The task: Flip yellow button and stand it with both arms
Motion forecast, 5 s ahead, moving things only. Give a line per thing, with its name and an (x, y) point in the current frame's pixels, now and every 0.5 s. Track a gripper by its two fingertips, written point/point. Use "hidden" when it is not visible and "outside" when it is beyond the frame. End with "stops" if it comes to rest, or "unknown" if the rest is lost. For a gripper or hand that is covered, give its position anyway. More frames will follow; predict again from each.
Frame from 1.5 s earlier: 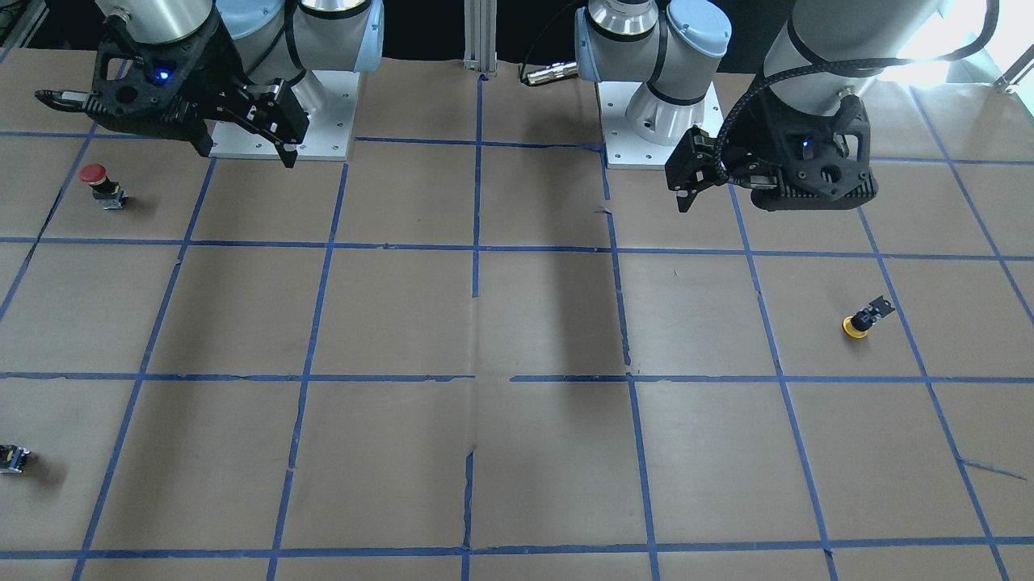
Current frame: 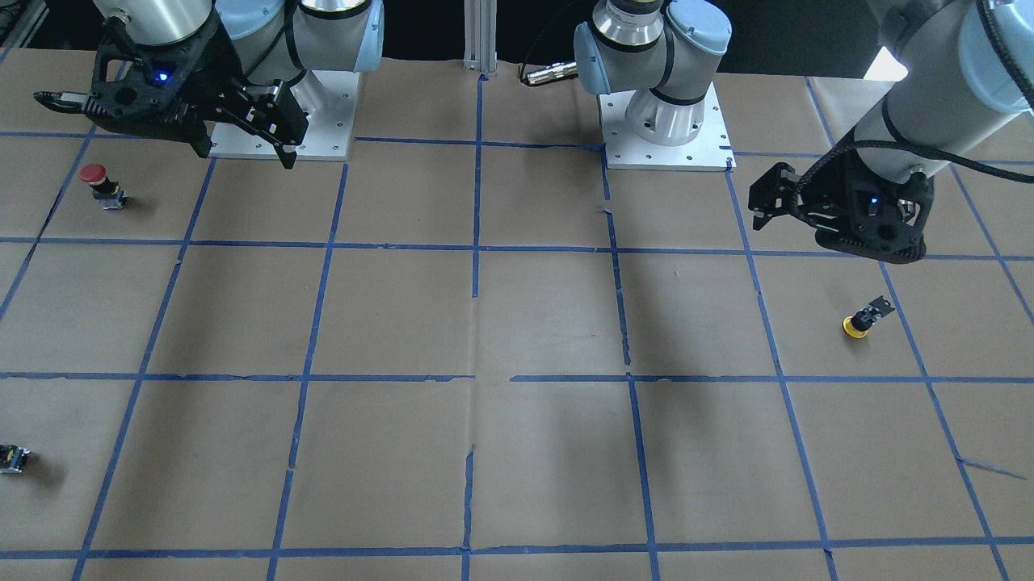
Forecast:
yellow push button: (868, 318) (868, 318) (868, 318) (868, 318) (868, 318) (868, 318) (865, 321) (832, 313) (767, 292) (660, 253) (591, 218)
robot's left gripper: (844, 243)/(775, 226) (889, 267)/(826, 242) (906, 291)/(849, 260) (905, 315)/(855, 280) (904, 331)/(859, 293) (896, 335)/(857, 298) (879, 327)/(863, 313) (850, 317)/(834, 302) (763, 296)/(746, 282) (661, 255)/(650, 238) (578, 221)/(573, 201)
robot's right gripper: (288, 163)/(211, 153) (288, 164)/(211, 153) (287, 165)/(210, 154) (287, 165)/(209, 155) (287, 166)/(209, 155) (286, 166)/(209, 155) (280, 168)/(203, 155) (249, 176)/(177, 159) (273, 186)/(210, 167) (331, 209)/(293, 186) (366, 230)/(345, 195)

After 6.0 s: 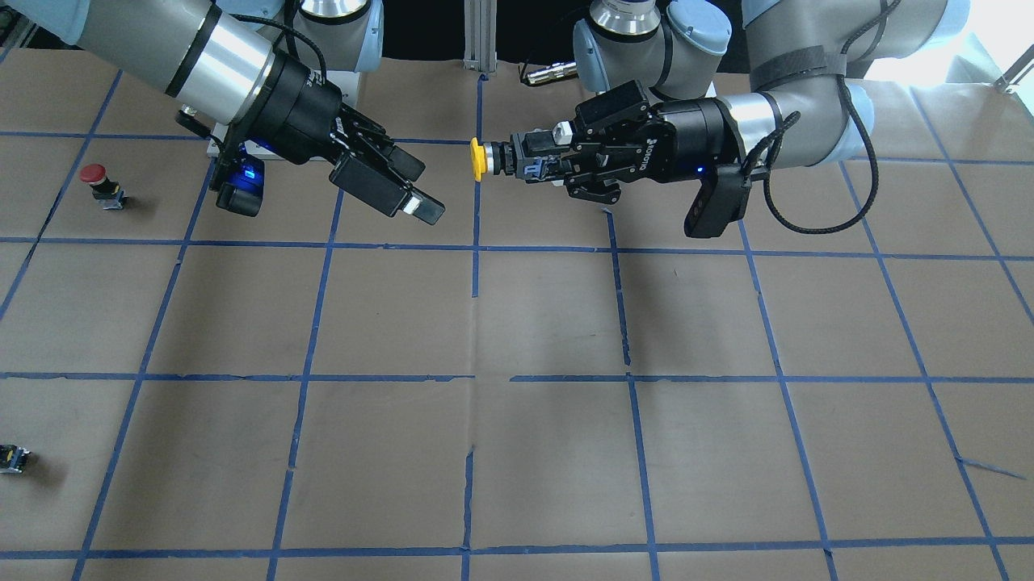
yellow push button: (512, 158) (507, 155) (502, 151) (498, 149) (498, 149) (498, 149) (486, 157) (471, 168) (456, 179) (377, 210) (268, 251)
robot's left gripper: (518, 170)/(521, 146) (514, 167)/(517, 143) (508, 163)/(511, 139) (508, 162)/(511, 138) (508, 163)/(510, 138) (507, 163)/(510, 138) (507, 163)/(510, 139) (509, 166)/(513, 133) (517, 177)/(520, 117) (548, 208)/(526, 160) (627, 263)/(582, 235)
robot's right gripper: (442, 209)/(426, 170) (453, 191)/(441, 156) (476, 179)/(464, 143) (478, 178)/(466, 144) (480, 175)/(470, 146) (479, 163)/(471, 138) (480, 163)/(475, 146) (478, 164)/(473, 147) (457, 176)/(454, 159) (381, 230)/(376, 215) (274, 268)/(258, 258)

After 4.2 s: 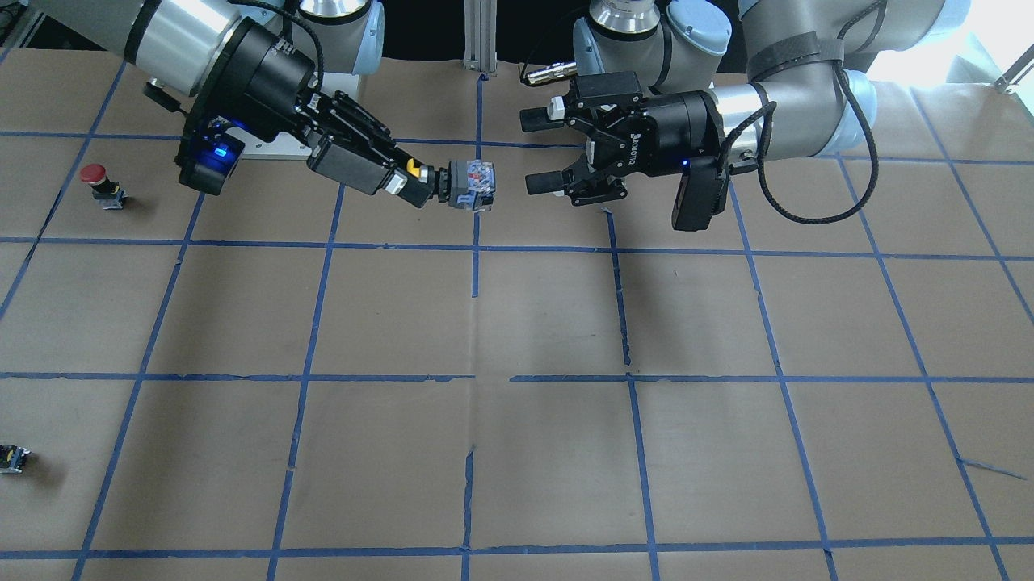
yellow push button: (451, 182) (342, 223) (233, 264) (166, 285) (106, 290) (76, 294) (71, 297) stops
robot's left gripper: (522, 184)/(518, 126) (568, 229)/(538, 187) (663, 268)/(610, 246) (742, 264)/(673, 255) (746, 243)/(669, 240) (750, 239)/(676, 239) stops
robot's right gripper: (431, 194)/(429, 177) (356, 245)/(348, 231) (242, 273)/(222, 265) (136, 296)/(106, 293) (87, 293)/(55, 293) (68, 295)/(37, 300) (65, 302)/(34, 309) (69, 300)/(39, 307) (69, 298)/(38, 305) (70, 297)/(39, 304) (79, 287)/(14, 299)

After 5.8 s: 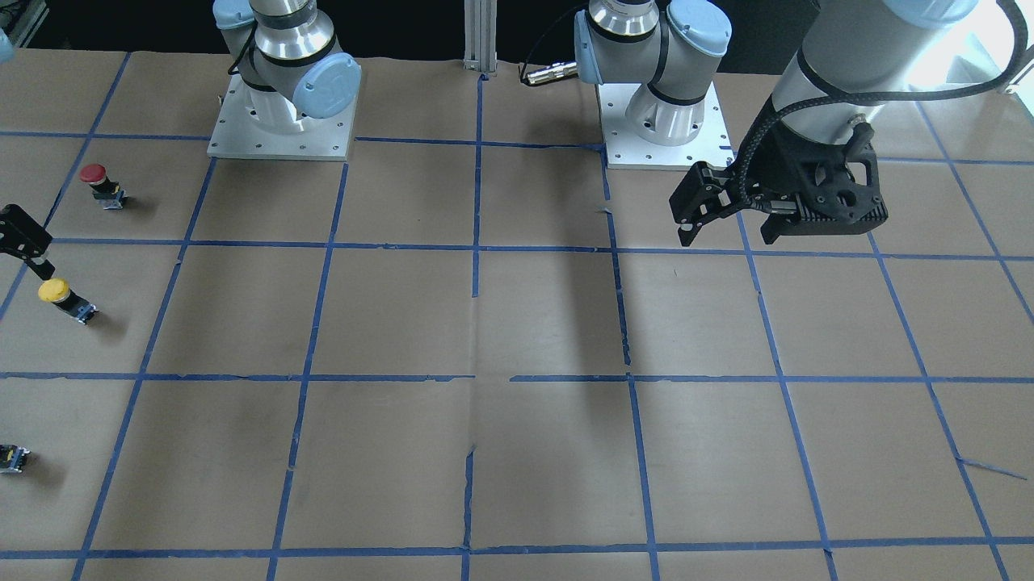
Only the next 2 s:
robot's right gripper: (72, 271)/(5, 273) (210, 229)/(142, 219) (294, 172)/(220, 164) (294, 158)/(220, 149) (291, 146)/(216, 135)

